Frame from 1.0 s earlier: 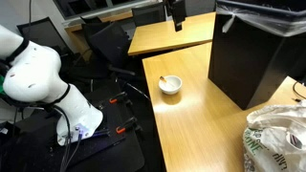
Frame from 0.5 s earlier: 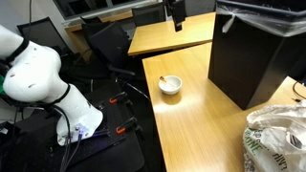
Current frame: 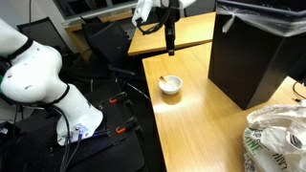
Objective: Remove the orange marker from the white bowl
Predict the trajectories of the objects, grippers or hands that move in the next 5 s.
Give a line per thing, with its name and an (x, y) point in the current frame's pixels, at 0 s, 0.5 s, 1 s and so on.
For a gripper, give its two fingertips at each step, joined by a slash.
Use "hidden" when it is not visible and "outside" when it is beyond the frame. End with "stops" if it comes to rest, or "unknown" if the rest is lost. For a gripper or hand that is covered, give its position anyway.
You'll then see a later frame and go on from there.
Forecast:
orange marker: (168, 83) (168, 83) (168, 83) (168, 84) (169, 84) (171, 84) (174, 82) (187, 91) (199, 99) (195, 101) (188, 107)
white bowl: (170, 85) (170, 85) (170, 85) (170, 85) (170, 84) (177, 83) stops
gripper: (173, 54)/(172, 41) (165, 72)/(170, 61) (161, 78)/(168, 69) (161, 86)/(169, 77) (162, 88)/(168, 82) (170, 85)/(171, 84) (172, 81)/(173, 80) (182, 83)/(183, 82) (195, 98)/(197, 97) (191, 96)/(198, 93) (192, 85)/(207, 77)

